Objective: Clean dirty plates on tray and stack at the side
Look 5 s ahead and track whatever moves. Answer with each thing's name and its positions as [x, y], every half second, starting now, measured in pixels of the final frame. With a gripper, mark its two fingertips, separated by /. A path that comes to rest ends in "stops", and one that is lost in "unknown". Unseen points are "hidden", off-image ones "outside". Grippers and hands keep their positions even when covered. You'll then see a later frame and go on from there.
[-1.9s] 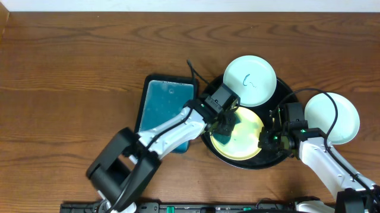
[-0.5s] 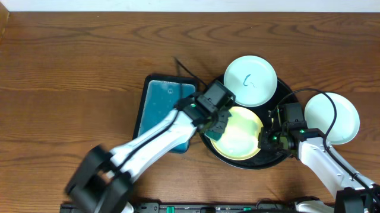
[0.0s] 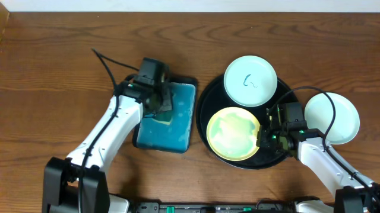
yellow plate: [233, 134] [238, 125] [259, 108] [267, 96] [259, 91] [254, 87] [255, 91] [283, 97] [336, 112] [329, 113] [330, 113]
robot's left gripper: [162, 105]/[163, 104] [156, 110]/[158, 110] stops
robot's right gripper: [258, 137]/[258, 137] [264, 126]/[264, 126] [290, 105]/[290, 105] [293, 91]/[293, 91] [274, 85]/[274, 85] [275, 82]/[275, 82] [279, 83]/[279, 83] [301, 96]/[301, 96] [352, 136]/[352, 136] [332, 101]/[338, 113] [275, 91]/[287, 94]

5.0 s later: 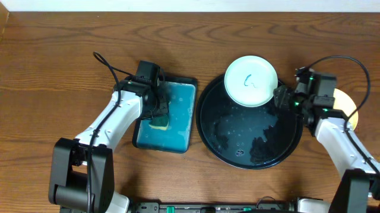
green and yellow sponge: [160, 115] [160, 115] [160, 115] [180, 113] [212, 109] [235, 114] [224, 118] [230, 118] [227, 118] [225, 115] [230, 121]
pale mint plate: [251, 81] [251, 81] [248, 107] [241, 121] [233, 125] [230, 127] stops
robot's left gripper: [158, 111]/[159, 111] [158, 111]/[160, 111] [158, 111]/[160, 111] [169, 112]/[170, 112] [205, 111]/[206, 112] [240, 117]/[242, 118] [229, 126]/[230, 126] [232, 119]/[233, 119] [233, 126]/[234, 126] [218, 111]/[219, 112] [233, 128]/[235, 129]
robot's right gripper: [275, 91]/[287, 94] [268, 94]/[272, 96] [273, 109]/[273, 109] [269, 126]/[270, 126] [261, 127]/[261, 127] [255, 130]/[255, 130] stops

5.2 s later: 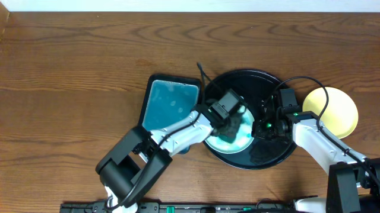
green and yellow sponge: [232, 127] [199, 110] [181, 108] [170, 112] [168, 113] stops
pale mint plate: [228, 127] [228, 127] [228, 126] [229, 125] [236, 118] [250, 106] [258, 97] [256, 92] [261, 93] [266, 95] [266, 96]
robot's left gripper: [230, 126]/[231, 126] [210, 108]/[211, 109] [165, 100]/[167, 100] [163, 111]/[170, 110] [162, 112]/[170, 111] stops
robot's right gripper: [254, 131]/[254, 131] [251, 130]/[257, 131] [254, 125]/[254, 125] [254, 126]/[255, 126] [252, 123]/[252, 123] [280, 97]/[280, 97] [280, 87]/[280, 87] [274, 84]/[274, 84] stops

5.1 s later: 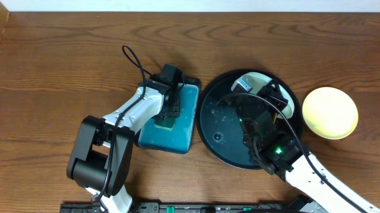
pale mint plate: [267, 96] [283, 93] [304, 92] [334, 101] [332, 106] [331, 111] stops
robot's left gripper: [160, 113]/[171, 112] [160, 113]/[171, 113] [160, 114]/[171, 113] [160, 114]/[171, 113] [148, 108]/[167, 106] [129, 125]/[151, 118] [125, 140]/[147, 132] [120, 138]/[142, 130] stops
robot's right gripper: [274, 82]/[274, 82] [289, 93]/[289, 93] [334, 106]/[334, 106] [355, 126]/[355, 126] [339, 99]/[350, 114] [265, 108]/[291, 112] [269, 122]/[297, 125] [275, 128]/[305, 127] [275, 128]/[305, 127] [275, 121]/[309, 116] [275, 119]/[308, 115]

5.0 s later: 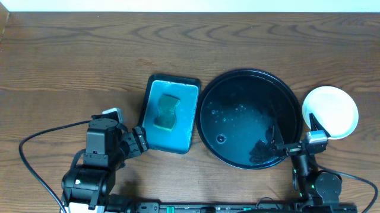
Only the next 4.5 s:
robot's left gripper: [120, 139]/[143, 131] [120, 139]/[143, 131] [120, 139]/[143, 131] [115, 146]/[141, 137] [110, 131]/[136, 126] [111, 123]/[137, 120] stops

